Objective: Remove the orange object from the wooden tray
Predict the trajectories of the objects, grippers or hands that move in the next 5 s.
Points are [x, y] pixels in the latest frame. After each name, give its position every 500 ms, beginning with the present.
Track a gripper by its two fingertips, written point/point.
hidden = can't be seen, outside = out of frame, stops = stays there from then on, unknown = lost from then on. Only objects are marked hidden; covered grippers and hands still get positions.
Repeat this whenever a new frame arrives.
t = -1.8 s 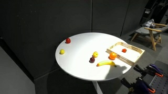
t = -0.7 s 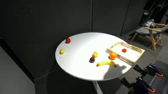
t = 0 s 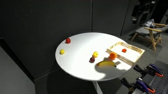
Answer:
gripper: [144, 21]/[135, 24] [137, 23]/[130, 26] [128, 24]/[122, 27] [123, 29]/[118, 31] [123, 31]/[117, 33] [123, 31]/[117, 33] [123, 31]/[117, 33] [124, 32]/[118, 34] [128, 32]/[122, 34] [130, 34]/[124, 36] [129, 38]/[124, 41]

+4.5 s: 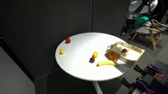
red strawberry: [124, 50] [124, 50] [124, 50] [124, 50] [124, 50] [124, 50] [125, 50] [125, 49] [125, 48] [125, 46] [125, 44]
gripper: [130, 34]/[124, 36] [128, 39]/[124, 41] [128, 44]/[123, 47] [127, 46]/[123, 49] [127, 47]/[122, 50] [127, 47]/[122, 50] [127, 48]/[123, 50] [126, 49]/[123, 50] [127, 47]/[124, 49] [128, 44]/[125, 45] [128, 40]/[125, 42]

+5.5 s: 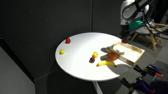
red strawberry: [125, 42] [122, 44] [119, 46] [117, 47] [116, 47] [115, 47] [112, 47] [109, 47] [107, 49] [107, 50] [107, 51]
gripper: [126, 41]/[123, 42] [122, 43]/[120, 45] [120, 45]/[117, 47] [117, 45]/[114, 47] [117, 45]/[114, 47] [116, 45]/[113, 47] [113, 45]/[110, 47] [109, 45]/[107, 47] [108, 47]/[105, 49] [109, 49]/[106, 51] [110, 48]/[105, 51]

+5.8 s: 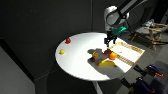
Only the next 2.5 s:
gripper: [114, 44]/[108, 47] [120, 41]/[113, 44] [124, 38]/[117, 41] [126, 36]/[119, 38] [127, 33]/[121, 36] [127, 33]/[121, 36]

